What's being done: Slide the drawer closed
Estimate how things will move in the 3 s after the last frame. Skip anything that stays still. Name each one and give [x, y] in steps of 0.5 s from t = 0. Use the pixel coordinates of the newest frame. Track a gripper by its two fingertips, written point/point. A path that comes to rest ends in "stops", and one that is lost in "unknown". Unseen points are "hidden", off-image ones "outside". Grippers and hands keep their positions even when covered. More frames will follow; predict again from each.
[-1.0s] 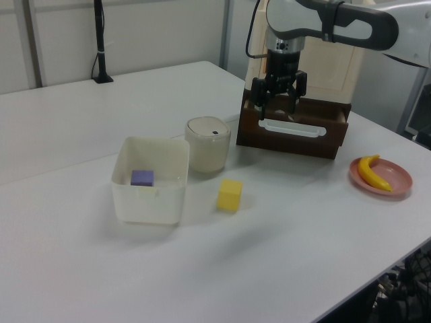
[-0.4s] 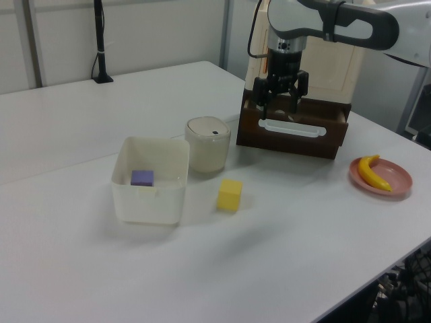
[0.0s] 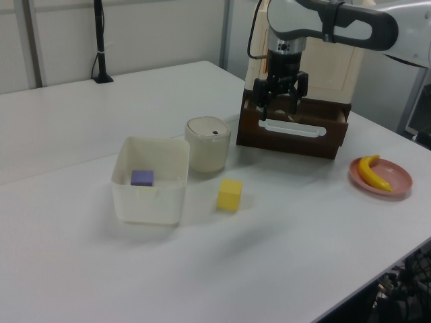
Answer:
dark brown drawer with white handle: [295, 121] [295, 121] [295, 121] [296, 117] [296, 110] stops
gripper: [291, 113]/[263, 119] [286, 124]/[273, 127] [281, 132]/[280, 132] [283, 137]/[282, 137] [290, 118]/[290, 118] [287, 121]/[287, 121] [269, 120]/[259, 122]

